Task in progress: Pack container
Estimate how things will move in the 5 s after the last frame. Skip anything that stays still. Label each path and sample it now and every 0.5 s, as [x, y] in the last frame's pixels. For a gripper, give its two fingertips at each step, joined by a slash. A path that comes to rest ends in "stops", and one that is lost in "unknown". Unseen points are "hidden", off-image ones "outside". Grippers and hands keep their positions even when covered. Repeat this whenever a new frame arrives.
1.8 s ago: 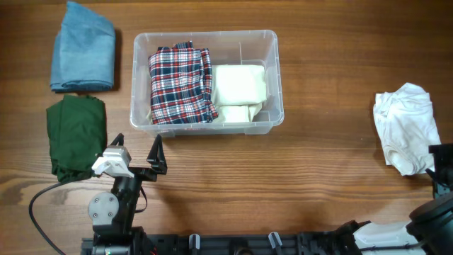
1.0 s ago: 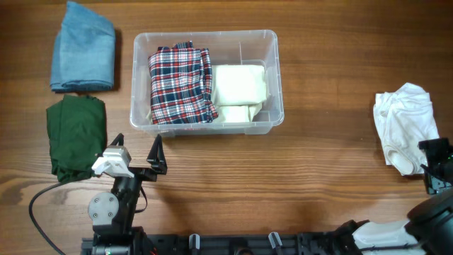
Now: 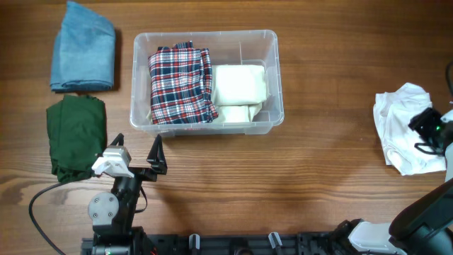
white folded garment: [408, 130] [407, 118] [407, 107] [385, 91] [380, 92] [382, 91] [382, 91] [381, 90] [378, 83] [367, 70] [366, 72]
robot's right gripper: [416, 120]/[431, 134] [414, 140]/[414, 140] [407, 130]/[407, 130] [374, 96]/[374, 96] [383, 75]/[395, 96] [390, 97]/[403, 117] [395, 109]/[403, 131] [391, 103]/[397, 124] [388, 93]/[394, 110] [372, 95]/[374, 97] [371, 100]/[371, 100]

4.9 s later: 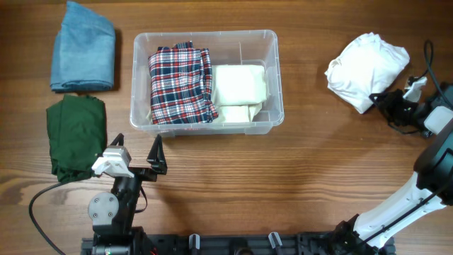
white folded garment: [366, 70] [361, 75] [332, 53] [278, 35] [173, 30] [137, 32] [130, 56] [140, 65] [143, 64] [148, 66] [154, 72]
robot's right gripper: [371, 98]/[372, 98] [387, 88]/[388, 88] [383, 66]/[383, 66] [287, 2]/[287, 2] [178, 7]/[179, 6] [141, 16]/[142, 16] [139, 33]/[140, 33] [144, 43]/[144, 42] [153, 42]/[153, 42] [158, 56]/[158, 56] [169, 67]/[168, 49]

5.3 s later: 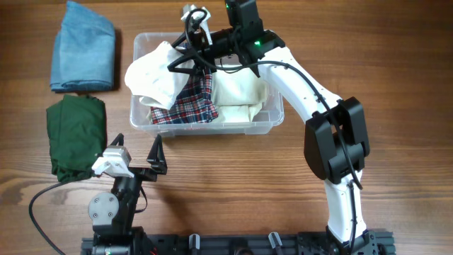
white folded garment: [157, 75] [166, 85] [170, 88] [170, 92] [169, 95] stops
robot's right gripper: [170, 68]/[168, 54] [180, 83]/[185, 82] [198, 82]/[216, 79] [183, 72]/[204, 59] [193, 74]/[193, 74] [176, 110]/[176, 110] [176, 116]/[176, 116] [159, 83]/[159, 83] [162, 93]/[162, 93] [175, 68]/[176, 68] [188, 84]/[188, 84]

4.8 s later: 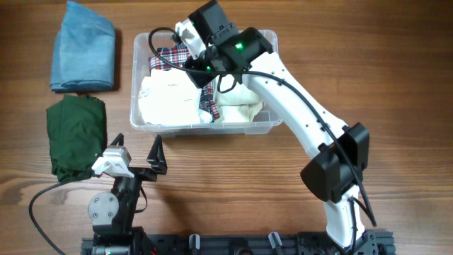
robot's left gripper: [118, 135]/[153, 136] [118, 135]/[153, 136] [118, 135]/[153, 136] [118, 135]/[153, 136] [118, 135]/[153, 136] [115, 133]/[151, 134] [88, 122]/[130, 112] [83, 131]/[120, 114] [76, 130]/[109, 113] [77, 139]/[110, 126] [63, 140]/[97, 129]
robot's right gripper: [189, 72]/[190, 71] [187, 94]/[187, 94] [185, 78]/[198, 70] [308, 9]/[342, 16] [396, 14]/[425, 39] stops

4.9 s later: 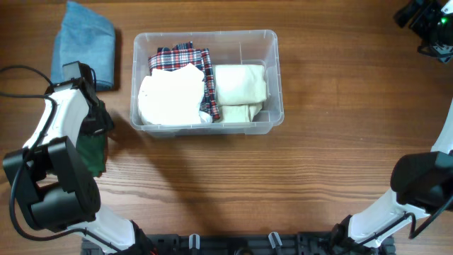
robot's left gripper: [63, 140]/[97, 129] [73, 135]/[107, 129] [71, 136]/[106, 131] [62, 141]/[96, 134] [69, 136]/[91, 132] [82, 131]/[83, 131] [68, 136]/[99, 129] [73, 113]/[97, 96] [48, 130]/[64, 106] [43, 138]/[58, 114] [41, 144]/[59, 121]

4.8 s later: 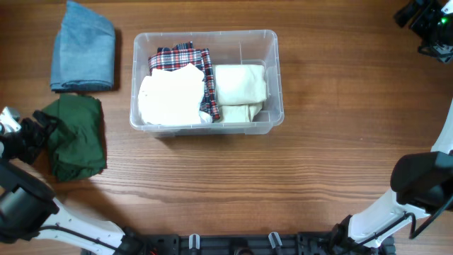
dark green folded garment: [76, 137] [76, 137] [81, 137] [85, 135] [89, 111] [118, 74] [176, 63] [235, 52] [246, 58] [244, 69] [243, 76]
robot's left gripper: [42, 144]/[59, 121] [48, 133]/[66, 113] [64, 132]/[76, 116] [74, 127]/[75, 126] [69, 103]/[69, 102] [124, 30]/[125, 30] [196, 14]/[197, 13] [237, 28]/[237, 27] [240, 49]/[241, 48] [231, 54]/[237, 43] [221, 42]/[238, 33]

